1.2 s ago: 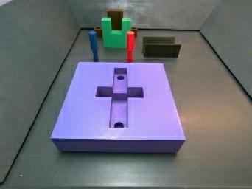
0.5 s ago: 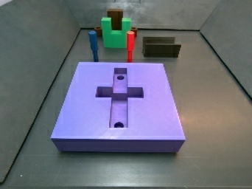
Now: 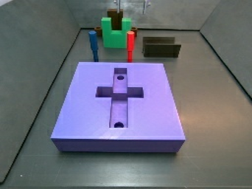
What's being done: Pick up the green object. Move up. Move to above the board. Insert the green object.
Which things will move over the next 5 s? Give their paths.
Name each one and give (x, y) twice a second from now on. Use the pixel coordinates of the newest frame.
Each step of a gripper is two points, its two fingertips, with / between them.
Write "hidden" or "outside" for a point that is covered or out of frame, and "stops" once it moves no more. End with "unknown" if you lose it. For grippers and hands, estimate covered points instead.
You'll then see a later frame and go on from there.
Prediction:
green U-shaped block: (116, 33) (117, 33) (117, 32) (117, 32) (118, 33) (118, 33) (116, 29) (115, 20) hidden hidden hidden
gripper: (143, 13)/(119, 11) (136, 22)/(113, 20) (140, 29)/(118, 27) (132, 30)/(122, 29) (133, 31)/(123, 30) (133, 30)/(123, 29) (131, 31)/(121, 30) (132, 12)/(121, 11) outside outside outside

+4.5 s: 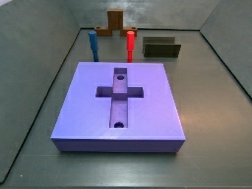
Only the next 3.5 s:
green U-shaped block: hidden hidden hidden (132, 19) (133, 43) (127, 64) (121, 72) (119, 80)
gripper: outside outside outside outside (165, 38)/(144, 38) (155, 61)/(135, 61) (148, 68)/(129, 68) (145, 77)/(127, 77)

